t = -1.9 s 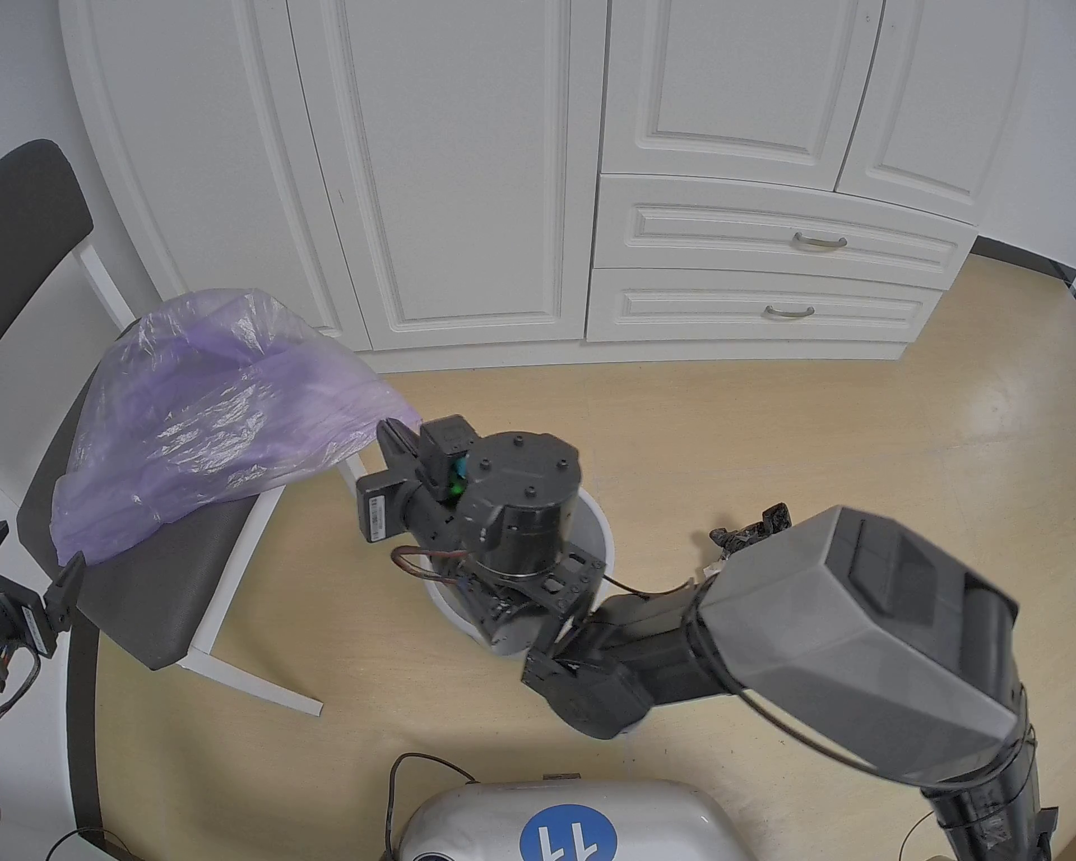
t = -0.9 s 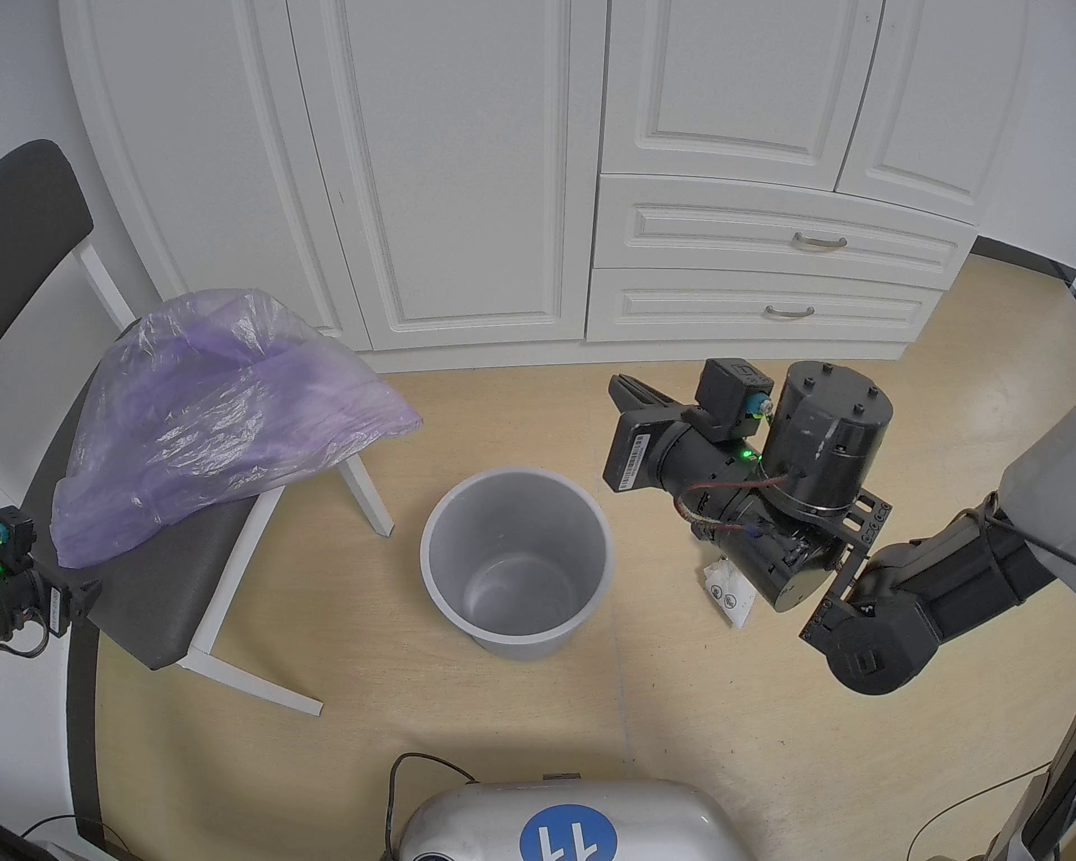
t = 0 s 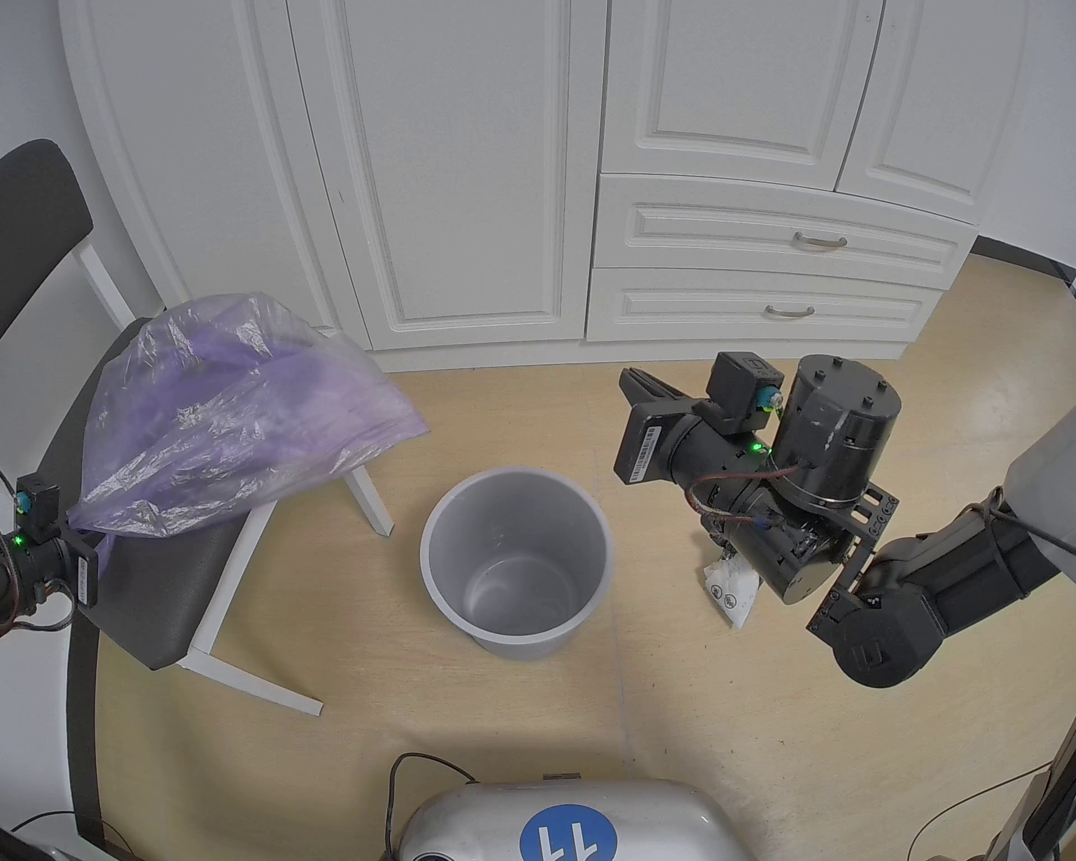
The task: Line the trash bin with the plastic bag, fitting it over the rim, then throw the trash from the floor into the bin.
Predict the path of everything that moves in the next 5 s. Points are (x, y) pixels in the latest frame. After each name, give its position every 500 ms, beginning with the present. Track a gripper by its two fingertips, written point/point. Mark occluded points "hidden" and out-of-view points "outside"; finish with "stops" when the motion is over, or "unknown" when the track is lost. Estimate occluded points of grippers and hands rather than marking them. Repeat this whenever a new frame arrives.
purple plastic bag: (237, 417) (270, 445) (326, 476) (340, 477) (343, 471) (326, 474) (321, 469) (303, 478) (282, 490) (272, 495) (279, 487)
robot's left gripper: (101, 529)/(104, 531) (180, 507)/(184, 509) (214, 378)/(216, 373) (222, 372)/(224, 367) (220, 364)/(222, 359) (212, 365)/(214, 360) (200, 367)/(201, 362) (181, 400)/(181, 396) (164, 455)/(162, 454) (128, 424)/(124, 423) (118, 417)/(114, 415)
robot's right gripper: (625, 376)/(630, 376) (592, 457)/(597, 456) (587, 592)/(592, 588) (586, 625)/(591, 621) (604, 707)/(608, 701) (578, 707)/(582, 702) (553, 654)/(557, 650) (552, 554)/(557, 551) (515, 550)/(520, 548) (474, 568)/(479, 566) (494, 545)/(499, 544)

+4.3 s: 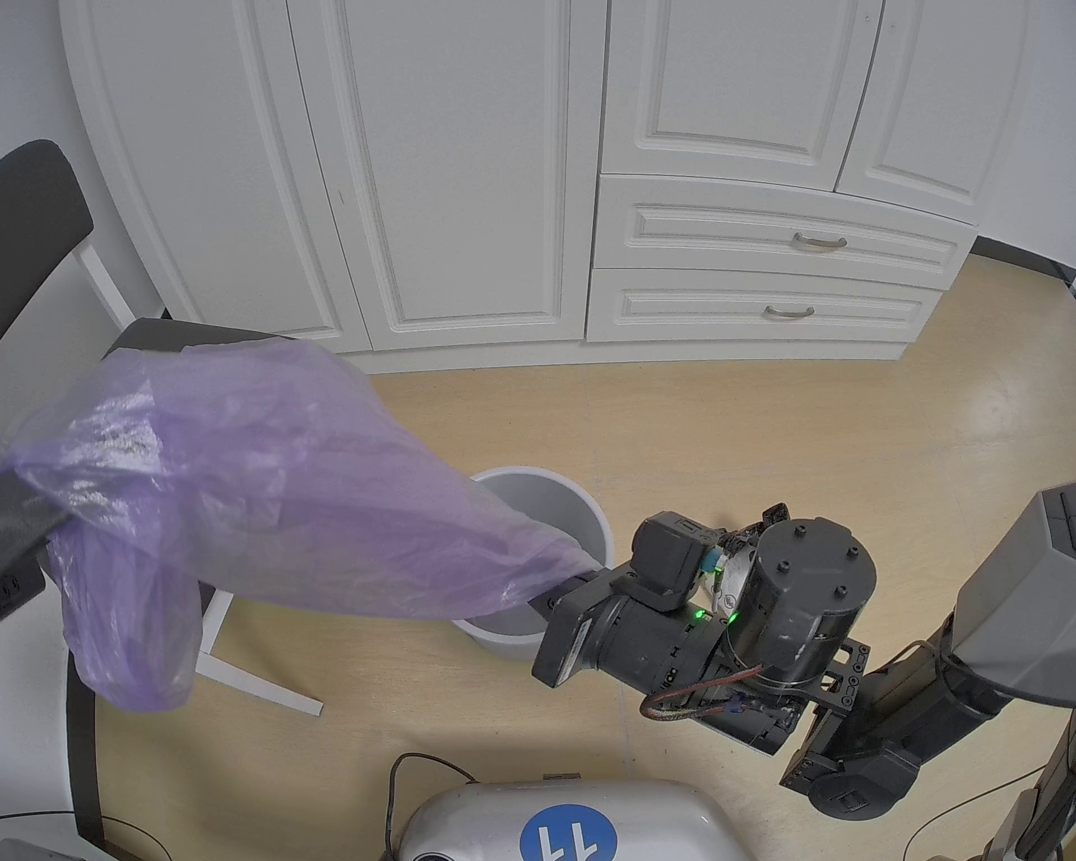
purple plastic bag: (269, 498) (276, 490) (284, 482) (291, 474) (315, 468) (339, 469) (354, 470) (367, 470) (334, 457) (320, 451) (314, 432)
robot's left gripper: (146, 458)/(143, 458) (117, 415)/(112, 413) (117, 414)/(113, 412) (133, 417)/(130, 415) (181, 415)/(179, 413) (223, 392)/(223, 389) (246, 398)/(247, 395) (239, 369)/(240, 366) (219, 345)/(220, 341) (197, 332)/(197, 328) (194, 336)/(193, 332)
robot's right gripper: (490, 552)/(495, 551) (481, 558)/(485, 557) (524, 558)/(529, 555) (581, 532)/(587, 529) (579, 541)/(584, 538) (578, 574)/(588, 569) (512, 613)/(619, 557) (546, 643)/(651, 577) (604, 633)/(704, 560) (546, 625)/(646, 574) (545, 539)/(644, 516)

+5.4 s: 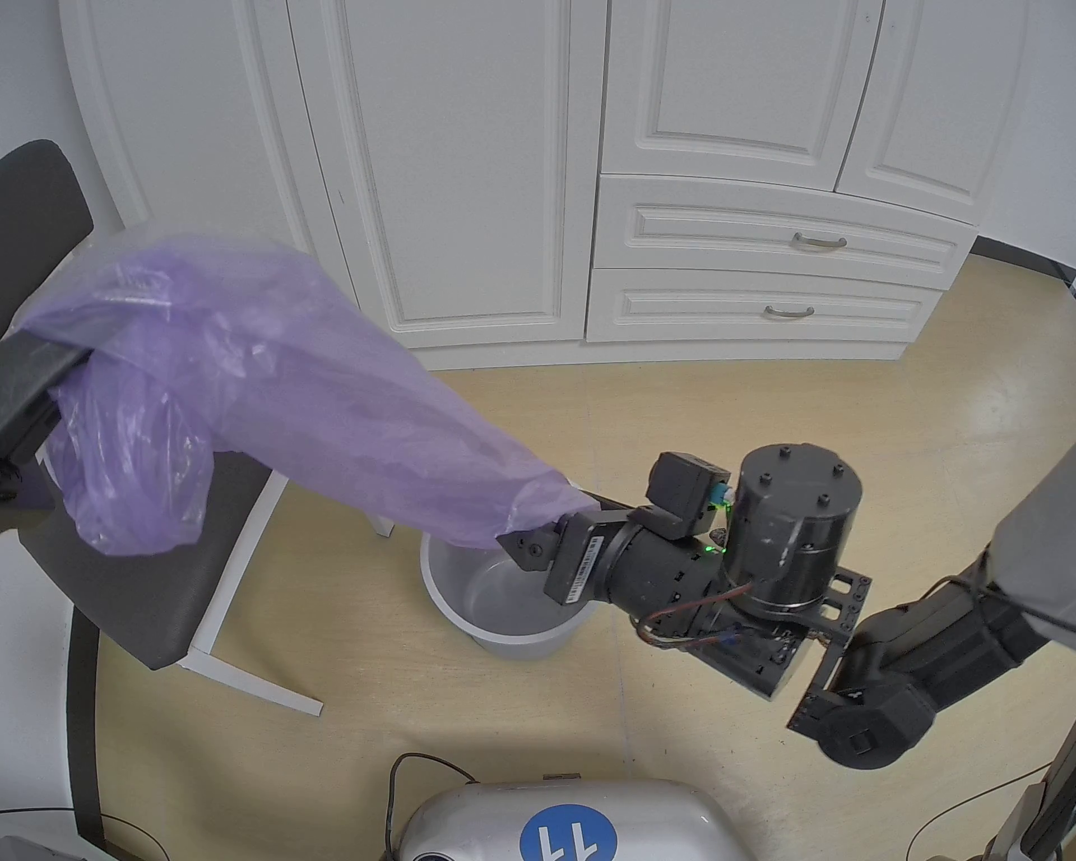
purple plastic bag: (266, 388) (212, 375) (233, 396) (253, 416) (281, 435) (320, 452) (373, 461) (440, 476) (498, 510) (522, 524) (506, 518)
robot's left gripper: (154, 307)/(152, 301) (111, 285)/(106, 277) (97, 282)/(92, 275) (85, 293)/(79, 286) (119, 537)/(118, 537) (175, 559)/(178, 561) (234, 551)/(239, 554) (307, 574)/(312, 577) (375, 647)/(380, 650) (399, 670)/(405, 673) (370, 646)/(452, 686)
robot's right gripper: (476, 498)/(572, 497) (428, 480)/(520, 500) (430, 427)/(517, 458) (466, 445)/(481, 450) (482, 438)/(487, 440) (487, 450)/(492, 451) (522, 418)/(527, 418) (615, 427)/(620, 427) (669, 452)/(673, 453) (667, 453)/(671, 454) (656, 450)/(661, 451)

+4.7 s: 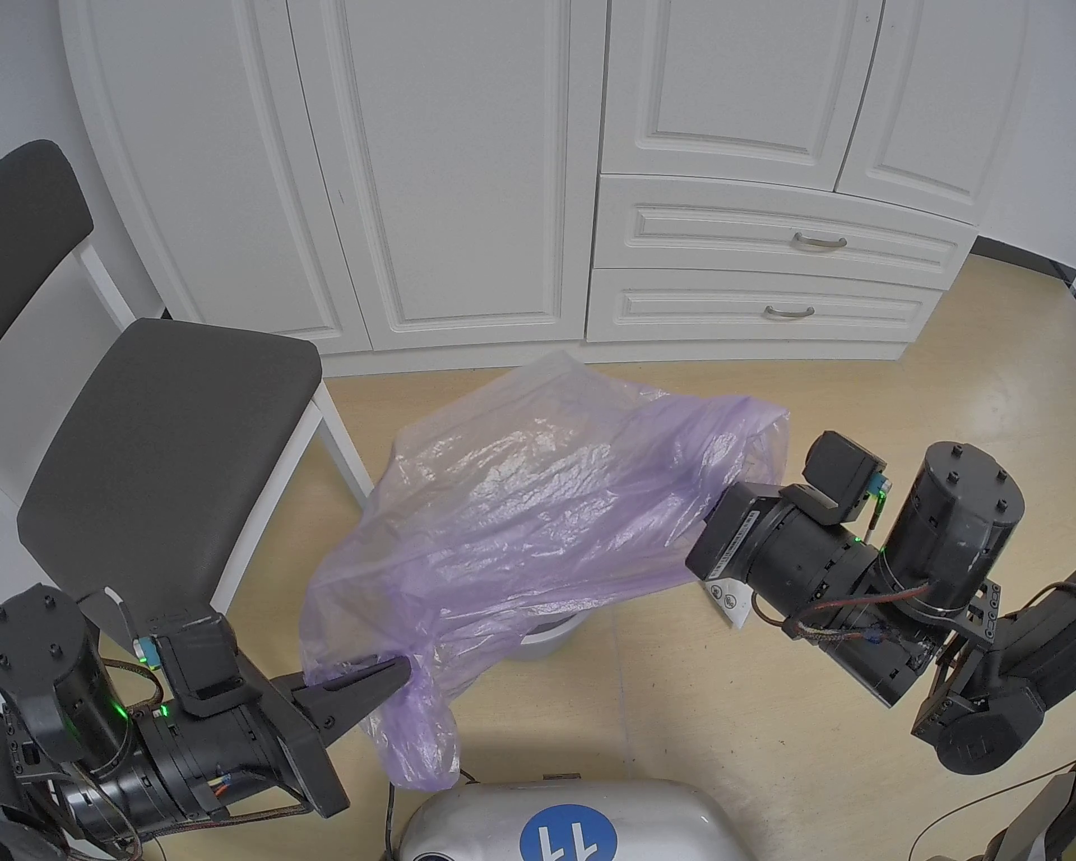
purple plastic bag: (523, 525) (494, 513) (477, 506) (466, 505) (482, 523) (498, 531) (517, 495) (535, 459) (543, 444) (536, 460) (523, 479)
robot's left gripper: (400, 669)/(406, 672) (361, 634)/(458, 680) (313, 626)/(400, 680) (306, 650)/(400, 683) (315, 597)/(388, 600) (282, 583)/(347, 572) (292, 591)/(364, 587) (283, 604)/(352, 596) (315, 606)/(368, 583) (350, 633)/(402, 620) (358, 653)/(412, 643)
robot's right gripper: (664, 454)/(668, 455) (650, 437)/(654, 438) (631, 422)/(636, 423) (600, 400)/(606, 401) (586, 440)/(593, 441) (572, 466)/(580, 466) (590, 413)/(597, 415) (652, 327)/(658, 330) (670, 309)/(675, 313) (644, 306)/(649, 311) (574, 377)/(580, 381)

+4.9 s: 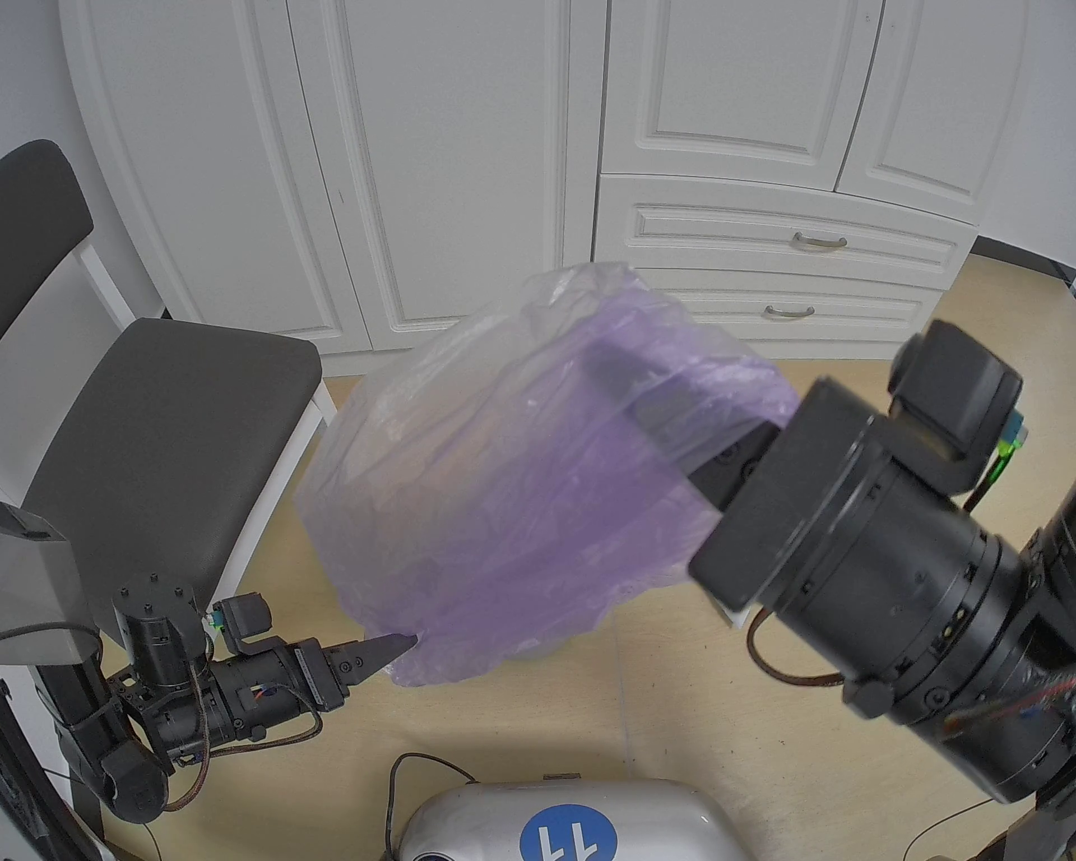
purple plastic bag: (530, 473) (494, 504) (459, 536) (475, 502) (485, 477) (477, 492) (492, 505) (505, 517) (518, 529) (528, 569) (530, 587)
robot's left gripper: (358, 653)/(411, 642) (365, 659)/(420, 649) (378, 676)/(435, 671) (384, 690)/(443, 684) (384, 691)/(441, 682) (409, 679)/(420, 678) (382, 623)/(385, 623) (348, 594)/(351, 594) (335, 521)/(339, 521) (356, 595)/(360, 597) (352, 608)/(356, 610)
robot's right gripper: (593, 356)/(599, 360) (471, 462)/(480, 465) (399, 509)/(408, 512) (439, 422)/(447, 427) (495, 343)/(502, 350) (467, 381)/(475, 387) (593, 386)/(599, 389) (718, 446)/(723, 446) (733, 481)/(738, 481) (751, 548)/(756, 546) (766, 582)/(770, 580)

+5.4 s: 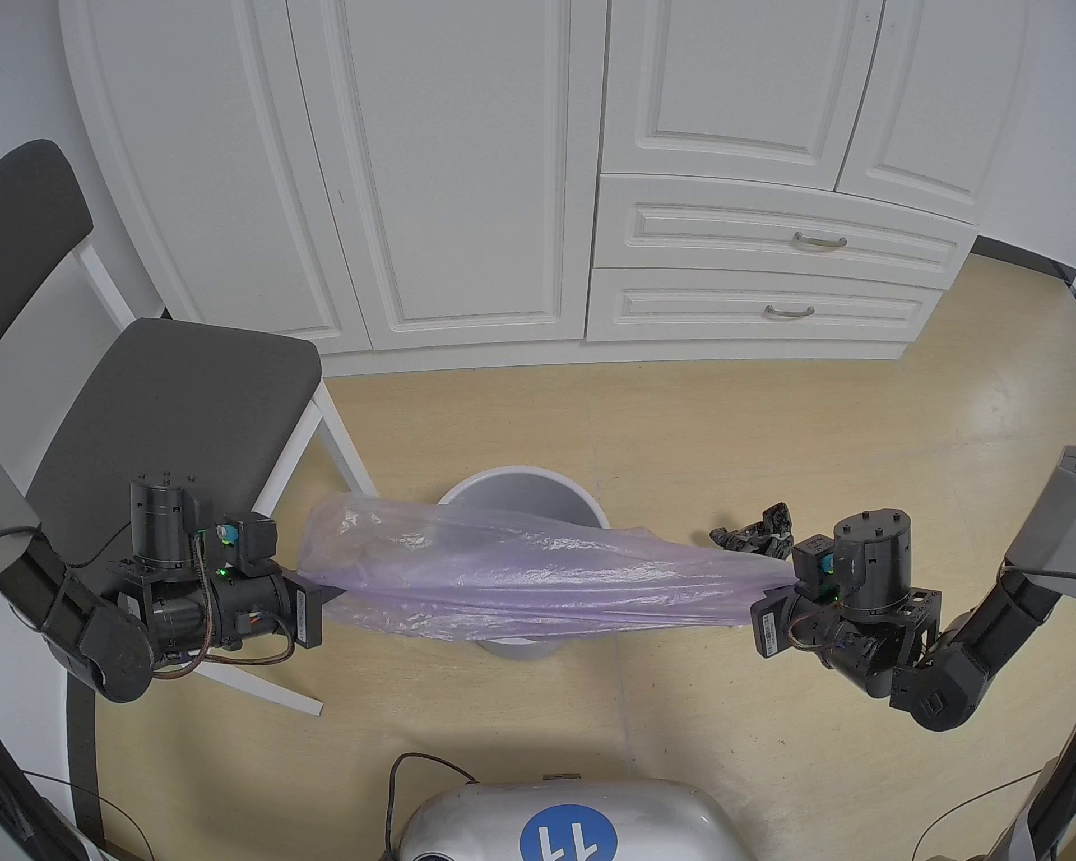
purple plastic bag: (530, 573) (528, 510) (530, 526) (531, 537) (531, 528) (530, 493) (530, 506) (526, 550) (533, 575) (544, 559) (559, 573)
robot's left gripper: (344, 582)/(347, 584) (346, 512)/(350, 513) (347, 528)/(350, 529) (339, 545)/(343, 545) (342, 522)/(346, 520) (334, 472)/(338, 469) (327, 479)/(330, 476) (314, 529)/(318, 528) (311, 543)/(314, 542) (363, 543)/(367, 543) (499, 593)/(503, 595)
robot's right gripper: (767, 580)/(771, 578) (758, 512)/(763, 510) (771, 529)/(775, 527) (766, 571)/(770, 569) (730, 539)/(734, 540) (735, 510)/(740, 512) (743, 524)/(747, 526) (765, 567)/(769, 567) (777, 593)/(781, 592) (741, 535)/(744, 532) (675, 539)/(678, 536)

